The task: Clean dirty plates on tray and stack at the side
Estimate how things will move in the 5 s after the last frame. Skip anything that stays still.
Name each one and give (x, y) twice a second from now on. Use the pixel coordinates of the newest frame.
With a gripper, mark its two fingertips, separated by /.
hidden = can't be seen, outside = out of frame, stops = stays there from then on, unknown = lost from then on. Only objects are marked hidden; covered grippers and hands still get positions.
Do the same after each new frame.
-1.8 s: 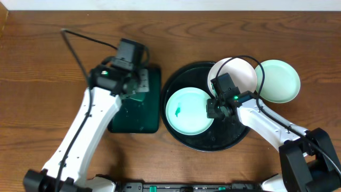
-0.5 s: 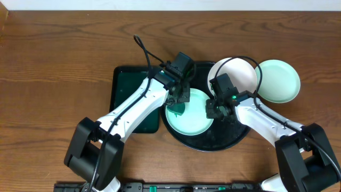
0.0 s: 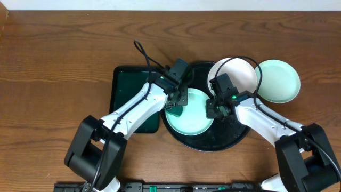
green sponge: (175, 108) (175, 109) (176, 110) (177, 111) (181, 107) (184, 100) (180, 109) (179, 111) (179, 112) (180, 113) (181, 114)
robot's left gripper: (177, 98)/(178, 98) (177, 100)/(178, 100) (177, 101)/(178, 101) (179, 103)/(180, 103) (182, 105)/(183, 105) (183, 90)/(184, 90) (179, 102)/(180, 102) (178, 104)/(182, 104) (176, 105)/(184, 105) (178, 107)/(183, 107) (182, 108)/(183, 108)

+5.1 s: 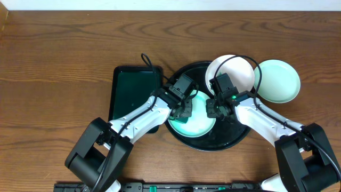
green sponge: (181, 115) (180, 115) (178, 115) (178, 114) (181, 113) (184, 111) (186, 112) (187, 116) (185, 111) (183, 107) (182, 110)
robot's left gripper: (183, 110)/(184, 110) (187, 103)/(188, 103) (177, 104)/(178, 104) (179, 111)/(180, 111) (191, 108)/(192, 108) (190, 99)/(191, 99) (183, 111)/(184, 111) (185, 112)/(186, 112) (189, 101)/(191, 101) (182, 100)/(183, 100) (181, 103)/(182, 103)

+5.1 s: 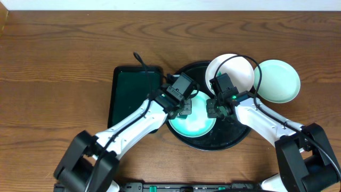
green sponge: (182, 110) (181, 115) (192, 117) (179, 111) (179, 108) (182, 106) (175, 104) (136, 105) (131, 109) stops
robot's left gripper: (181, 104)/(182, 104) (182, 110)/(183, 110) (194, 113)/(195, 114) (178, 102)/(179, 102) (179, 109)/(180, 109) (193, 116)/(194, 116) (173, 99)/(174, 99) (132, 102)/(133, 102) (127, 105)/(133, 103) (112, 99)/(126, 93) (87, 99)/(104, 87)

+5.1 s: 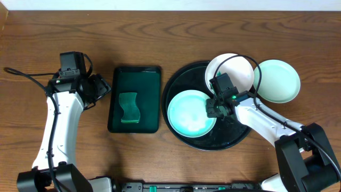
mint green plate: (192, 114) (192, 114) (192, 114) (194, 112) (199, 107) (206, 101) (198, 93) (176, 81) (154, 70) (141, 58) (131, 42)
robot's right gripper: (208, 109)/(217, 109) (210, 111)/(216, 111) (214, 112)/(214, 112) (217, 109)/(217, 109) (225, 104)/(225, 104) (231, 99)/(231, 99) (228, 88)/(228, 88) (201, 74)/(201, 74) (176, 69)/(176, 69) (163, 52)/(163, 52) (151, 37)/(151, 37)

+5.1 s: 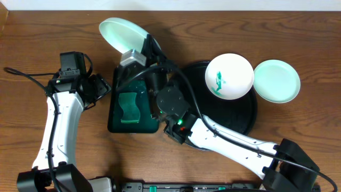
mint green plate: (129, 38) (129, 43) (130, 44) (130, 43) (134, 50) (140, 58) (146, 67) (201, 60) (254, 60) (280, 73) (277, 78)
robot's right gripper: (148, 38)/(148, 38) (144, 40)/(144, 40) (144, 41)/(144, 41) (144, 41)/(144, 41) (144, 41)/(144, 41) (146, 55)/(146, 55) (169, 60)/(169, 60) (215, 51)/(215, 51) (298, 71)/(298, 71) (306, 84)/(306, 84) (301, 88)/(301, 88)

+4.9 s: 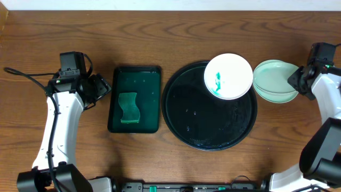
robot's right gripper: (302, 87)/(302, 87) (291, 81)/(306, 92) (272, 72)/(282, 76) (250, 70)/(261, 69) (249, 70)/(259, 69) (251, 76)/(252, 76) (250, 78)/(250, 78) (242, 84)/(244, 84) (245, 75)/(253, 75) (247, 72)/(253, 72) (249, 74)/(249, 74)

